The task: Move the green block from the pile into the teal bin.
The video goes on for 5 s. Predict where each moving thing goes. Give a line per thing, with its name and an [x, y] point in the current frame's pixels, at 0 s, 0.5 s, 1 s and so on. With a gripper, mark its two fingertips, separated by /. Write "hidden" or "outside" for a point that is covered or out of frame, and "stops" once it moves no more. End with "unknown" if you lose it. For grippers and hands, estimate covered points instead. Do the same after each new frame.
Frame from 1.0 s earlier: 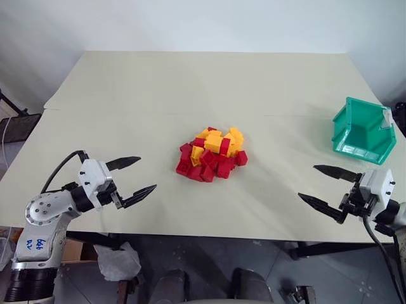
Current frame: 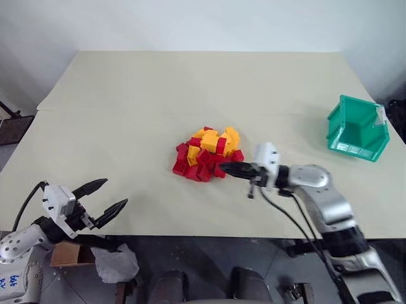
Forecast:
green block: hidden hidden [204, 149] [204, 149] [204, 149] [204, 149] [204, 149] [202, 149] [202, 141] [301, 103] [369, 105]
pile of red and yellow blocks: [208, 155] [205, 153] [202, 151] stops
left gripper: [108, 179]/[128, 199] [116, 172]/[137, 192] [121, 167]/[143, 187] [123, 165]/[144, 185] [125, 163]/[146, 184] [126, 162]/[148, 183] [128, 162]/[148, 183] [128, 162]/[148, 183] [130, 160]/[151, 181] [173, 157]/[187, 187] [186, 153]/[199, 185]
right gripper: [220, 165]/[219, 167] [202, 161]/[201, 163] [197, 157]/[196, 160] [227, 150]/[224, 161] [236, 144]/[228, 162] [218, 140]/[208, 157] [205, 137]/[193, 153] [203, 142]/[196, 153] [206, 132]/[199, 143] [307, 97]/[297, 105] [364, 103]/[360, 105]

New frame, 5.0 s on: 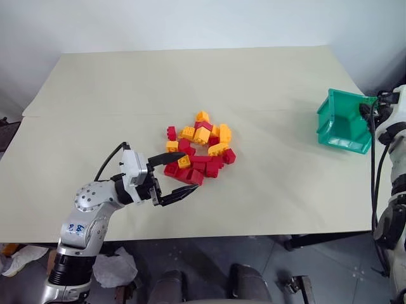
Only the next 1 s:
green block: [369, 105] [354, 107] [339, 129]
left gripper: [186, 153]/[199, 185] [180, 146]/[196, 176] [178, 143]/[193, 172]
right gripper: [364, 103]/[360, 105] [349, 105]/[344, 106] [355, 104]/[350, 104]

